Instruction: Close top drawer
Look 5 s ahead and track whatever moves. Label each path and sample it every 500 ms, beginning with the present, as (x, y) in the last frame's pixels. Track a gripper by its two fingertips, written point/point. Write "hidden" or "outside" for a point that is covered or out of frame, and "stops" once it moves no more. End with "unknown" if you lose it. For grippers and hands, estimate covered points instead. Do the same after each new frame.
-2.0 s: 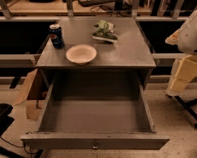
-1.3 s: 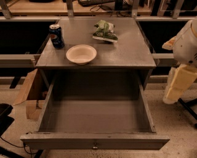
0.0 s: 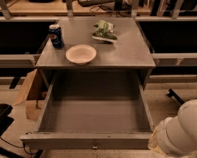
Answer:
grey top drawer: (96, 112) (96, 112) (96, 112) (96, 112) (96, 111) (96, 111) (95, 109) (96, 107) (96, 105) (96, 102) (96, 97)
white gripper with yellow fingers: (149, 143)/(149, 147) (156, 152)/(155, 156) (149, 154)/(148, 157) (137, 157)/(136, 157) (126, 154)/(125, 156) (120, 150)/(119, 154) (121, 148)/(120, 152) (121, 143)/(121, 147) (123, 137)/(122, 141) (123, 130)/(122, 134) (123, 123)/(122, 127)

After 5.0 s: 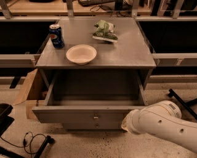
grey top drawer: (96, 97) (96, 97) (96, 95) (96, 94) (96, 92) (96, 91) (96, 90) (96, 89) (96, 87) (96, 86) (96, 84)
white gripper with yellow fingers: (123, 123)/(122, 127) (122, 120)/(121, 123) (122, 116)/(121, 119) (122, 114)/(122, 118) (123, 111)/(122, 114) (124, 108)/(123, 112) (124, 107)/(124, 110) (125, 105)/(125, 108) (126, 101)/(125, 105) (127, 97)/(126, 100) (128, 94)/(127, 97)

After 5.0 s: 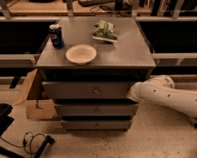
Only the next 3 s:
white gripper with yellow fingers: (128, 94)/(127, 97) (128, 94)/(127, 97) (128, 93)/(127, 99) (128, 91)/(126, 102) (130, 90)/(127, 112) (129, 92)/(127, 105) (130, 96)/(129, 101)

